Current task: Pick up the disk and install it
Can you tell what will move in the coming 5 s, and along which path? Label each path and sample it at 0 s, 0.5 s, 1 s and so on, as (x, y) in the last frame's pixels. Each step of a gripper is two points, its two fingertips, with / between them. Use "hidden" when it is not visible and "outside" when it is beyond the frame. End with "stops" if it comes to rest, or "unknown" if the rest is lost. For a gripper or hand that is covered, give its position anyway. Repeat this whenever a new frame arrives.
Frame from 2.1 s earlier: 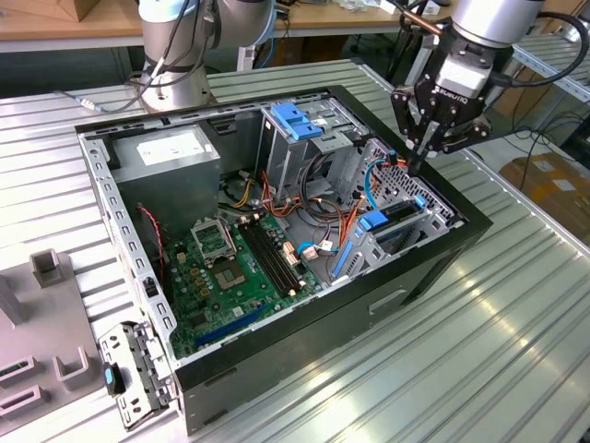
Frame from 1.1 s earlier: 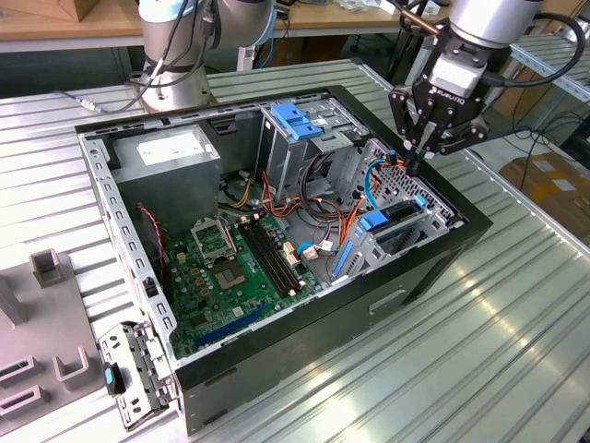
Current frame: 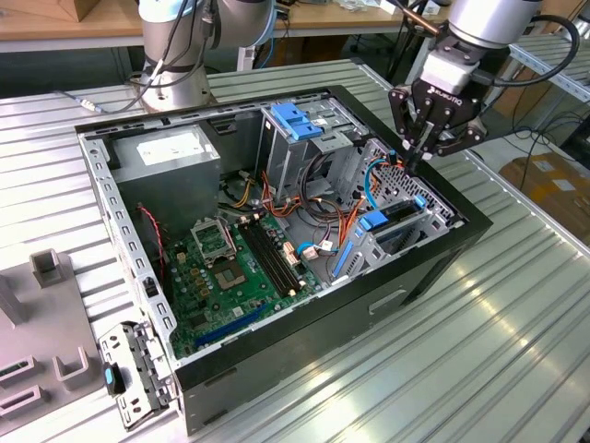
gripper: (410, 163)/(414, 165) (409, 163)/(414, 166) (409, 163)/(413, 166) (408, 164)/(412, 167) (404, 166)/(408, 168) (402, 166)/(406, 169) (400, 167)/(404, 170) (400, 168)/(404, 171) (401, 170)/(405, 173) stops

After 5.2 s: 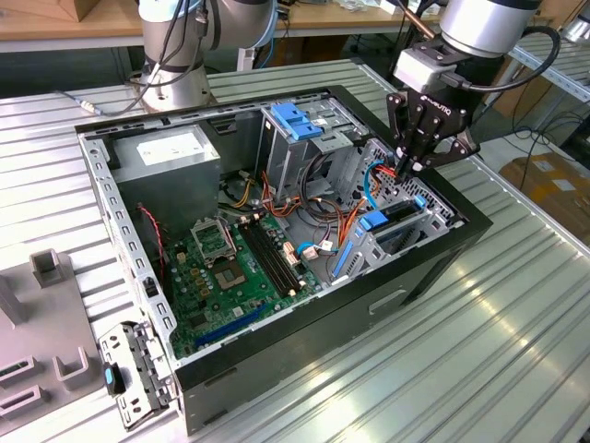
gripper: (404, 173)/(407, 176) (404, 174)/(408, 177) (405, 174)/(408, 177) (405, 174)/(409, 177) (409, 180)/(412, 183) (408, 182)/(412, 185) stops

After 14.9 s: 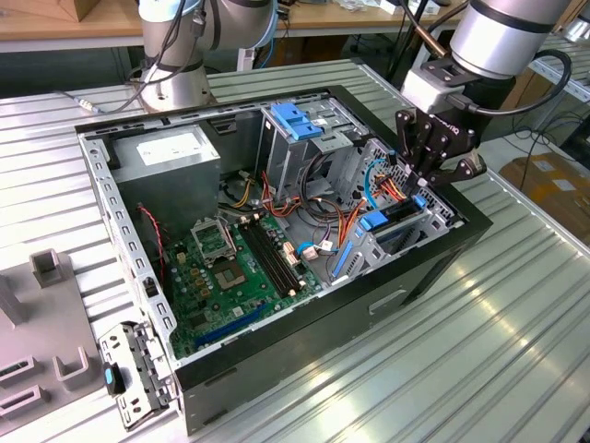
gripper: (412, 190)/(412, 190) (412, 190)/(412, 190) (412, 190)/(412, 190) (413, 187)/(413, 188) (412, 186)/(413, 186) (405, 187)/(405, 187) (408, 176)/(408, 176) (406, 173)/(407, 174) (407, 171)/(407, 171) (404, 162)/(404, 162) (400, 153)/(400, 154)

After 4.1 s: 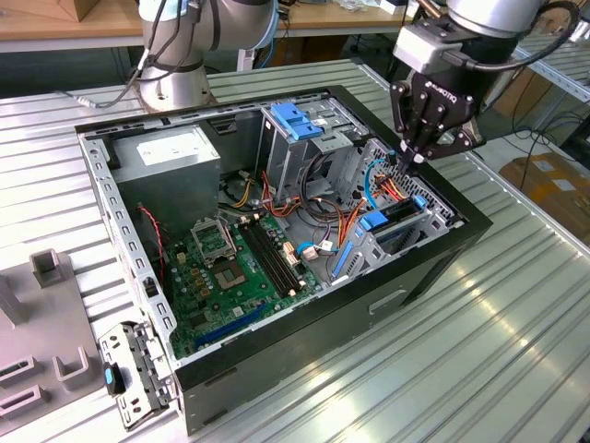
gripper: (407, 170)/(408, 170) (403, 160)/(403, 160) (399, 152)/(400, 152) (395, 152)/(398, 154) (394, 157)/(402, 162) (394, 162)/(401, 166) (395, 166)/(399, 168) (395, 166)/(398, 168) (395, 168)/(399, 170) (400, 174)/(403, 176) (405, 181)/(409, 183)

